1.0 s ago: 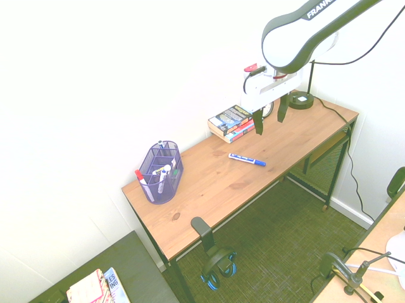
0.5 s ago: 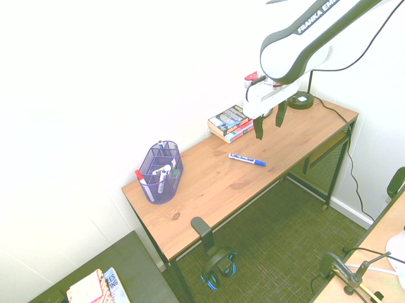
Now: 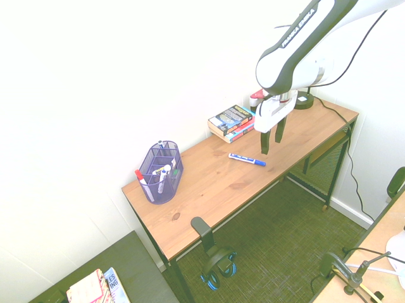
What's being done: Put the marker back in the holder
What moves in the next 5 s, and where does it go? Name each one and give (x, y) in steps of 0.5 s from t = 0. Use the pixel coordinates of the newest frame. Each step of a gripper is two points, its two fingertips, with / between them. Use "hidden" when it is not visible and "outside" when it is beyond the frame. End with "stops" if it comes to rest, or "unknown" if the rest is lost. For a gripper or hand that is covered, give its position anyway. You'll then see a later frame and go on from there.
white marker with blue cap: (247, 160) (247, 160) (247, 160) (247, 159) (247, 159) (249, 156) (221, 132) (191, 126) (172, 141) (165, 150) (167, 148)
robot gripper: (265, 154)/(278, 142) (258, 161)/(269, 147) (251, 168)/(260, 152) (248, 168)/(255, 155) (249, 163)/(253, 157) (251, 160)/(255, 156) (220, 134)/(226, 131) (188, 129)/(195, 128) (169, 142)/(176, 142) (163, 149)/(169, 150) (165, 146)/(171, 148)

